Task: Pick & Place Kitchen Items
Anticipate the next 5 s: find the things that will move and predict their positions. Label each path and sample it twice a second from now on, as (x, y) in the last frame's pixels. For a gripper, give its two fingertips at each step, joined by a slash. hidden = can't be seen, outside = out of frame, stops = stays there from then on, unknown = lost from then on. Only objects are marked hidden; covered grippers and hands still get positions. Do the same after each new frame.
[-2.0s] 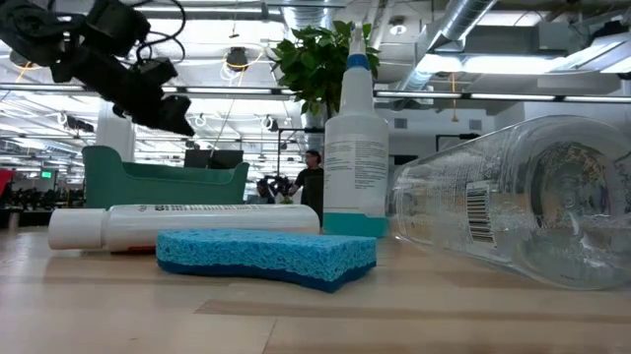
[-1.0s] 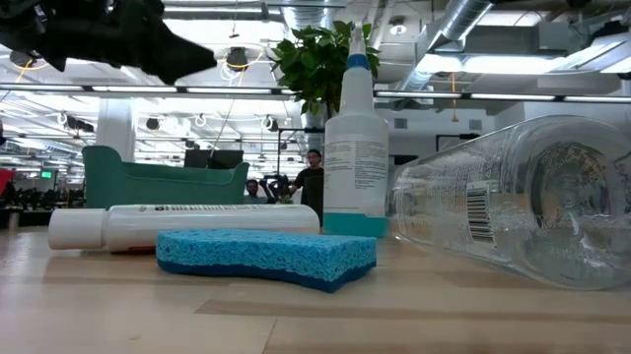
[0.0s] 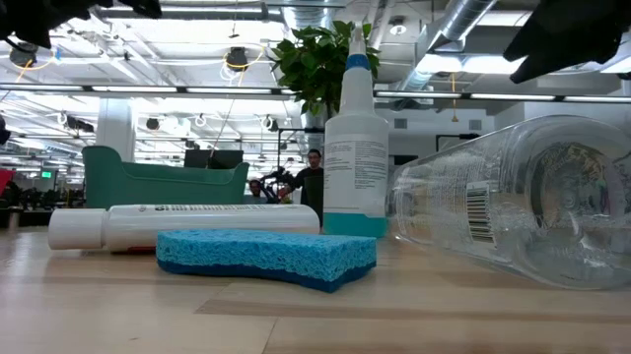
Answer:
clear plastic bottle: (519, 202) (519, 202) (519, 202) (519, 202) (519, 202) (519, 202) (519, 202) (510, 202) (502, 202) (498, 201) (509, 199)
robot's right gripper: (506, 45)/(513, 65) (528, 81)/(544, 94) (565, 155)/(590, 142) (564, 168)/(594, 156) (576, 196)/(572, 183) (593, 206)/(576, 195) (592, 232)/(579, 218) (561, 229)/(560, 228) (571, 190)/(571, 190) (563, 104)/(563, 104) (484, 2)/(484, 2)

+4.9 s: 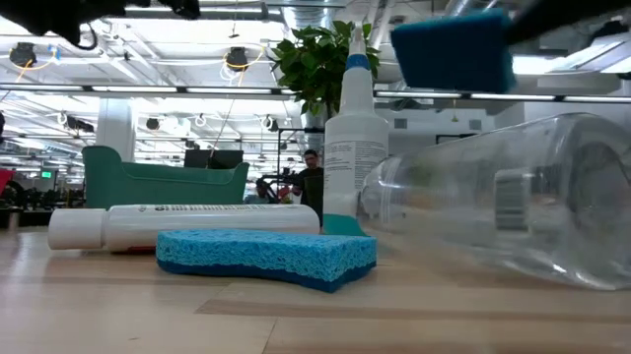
blue scrub sponge: (454, 53) (396, 8) (376, 57) (318, 67) (300, 68) (291, 67) (282, 66) (276, 68) (233, 103) (88, 48) (29, 11)
robot's left gripper: outside outside outside (257, 41)/(257, 13) (252, 75)/(256, 55) (253, 76)/(256, 58) (253, 75)/(256, 59) (250, 61)/(250, 61) (222, 87)/(222, 86) (123, 43)/(123, 43) outside
robot's right gripper: (500, 24)/(500, 24) outside (423, 50)/(423, 50) (365, 69)/(365, 69) (328, 67)/(328, 67) (322, 68)/(322, 68) (306, 51)/(306, 51) (303, 46)/(303, 46) (337, 51)/(332, 38) (392, 19)/(386, 7) (464, 14)/(460, 11)

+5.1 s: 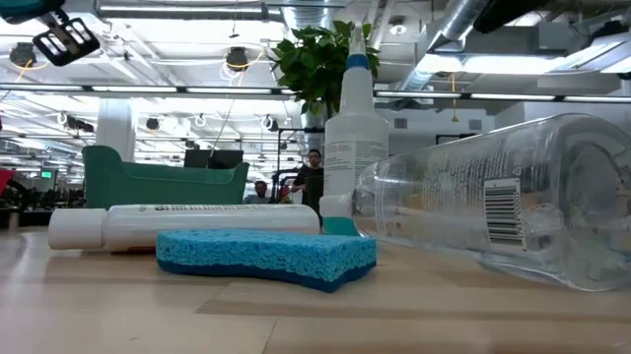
blue scrub sponge: (22, 5) (9, 33) (8, 42) hidden hidden hidden hidden hidden hidden hidden hidden
robot's right gripper: (476, 17)/(472, 15) (509, 23)/(508, 26) (518, 34)/(518, 38) (535, 12)/(531, 22) outside/(536, 13) (541, 1)/(537, 14) outside/(541, 9) stops

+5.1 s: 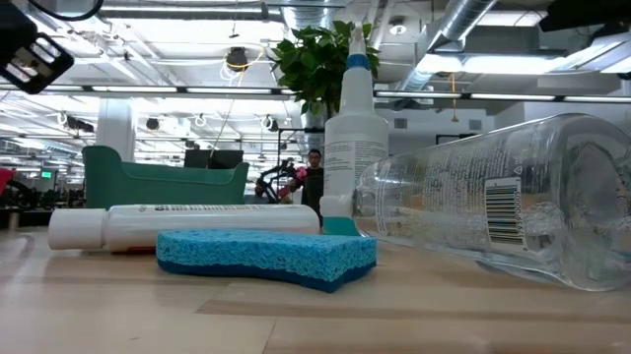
blue scrub sponge: (266, 259) (266, 259) (266, 259) (266, 259) (266, 259) (266, 259) (266, 259) (267, 259) (271, 255) (276, 220) (191, 96)
white toothpaste tube: (184, 228) (184, 228) (184, 228) (184, 228) (184, 228) (184, 228) (184, 228) (185, 228) (189, 228) (196, 228) (198, 228)
robot's left gripper: outside outside (32, 34)/outside outside outside (227, 57)/(233, 5) (202, 173)/(218, 143) (196, 225)/(215, 202) (190, 266)/(211, 244) (201, 252)/(202, 251) (167, 112)/(167, 111)
robot's right gripper: outside/(543, 6) outside/(543, 6) outside/(543, 6) outside/(539, 9) outside/(531, 14) (547, 5)/(540, 22) (551, 9)/(542, 23) (552, 8)/(542, 22) (552, 8)/(541, 22) (560, 3)/(547, 18) outside/(546, 14)

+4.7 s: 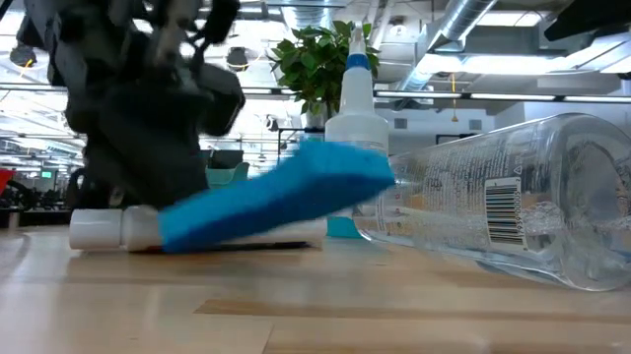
blue scrub sponge: (278, 199) (133, 28) hidden hidden hidden hidden hidden hidden hidden hidden hidden
robot's left gripper: (199, 225)/(199, 225) (121, 72)/(121, 72) (11, 32)/(11, 32) outside outside outside outside outside outside outside outside
robot's right gripper: (561, 2)/(548, 17) outside/(542, 10) outside/(528, 7) outside outside/(512, 1) outside/(507, 2) stops

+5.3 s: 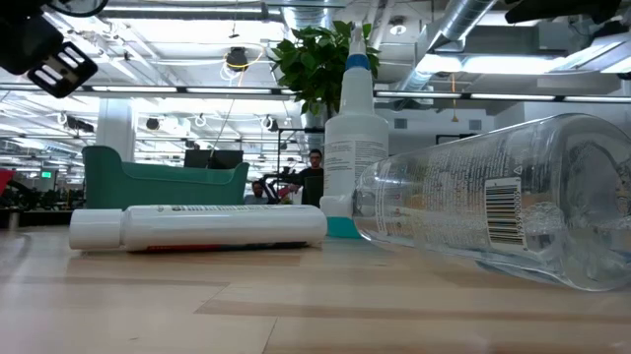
robot's left gripper: (16, 57)/outside (93, 3)/outside (160, 54)/(150, 47) (186, 41)/(179, 34) (187, 42)/(179, 36) (188, 44)/(180, 37) (190, 38)/(182, 30) (190, 38)/(182, 30) (190, 36)/(183, 28) (191, 33)/(184, 25) (192, 29)/(185, 21)
robot's right gripper: outside/(506, 2) outside/(506, 4) (508, 0)/(510, 18) (500, 33)/(505, 47) (511, 72)/(515, 83) (560, 164)/(564, 164) (578, 178)/(583, 177) (628, 174)/(605, 177) outside outside outside

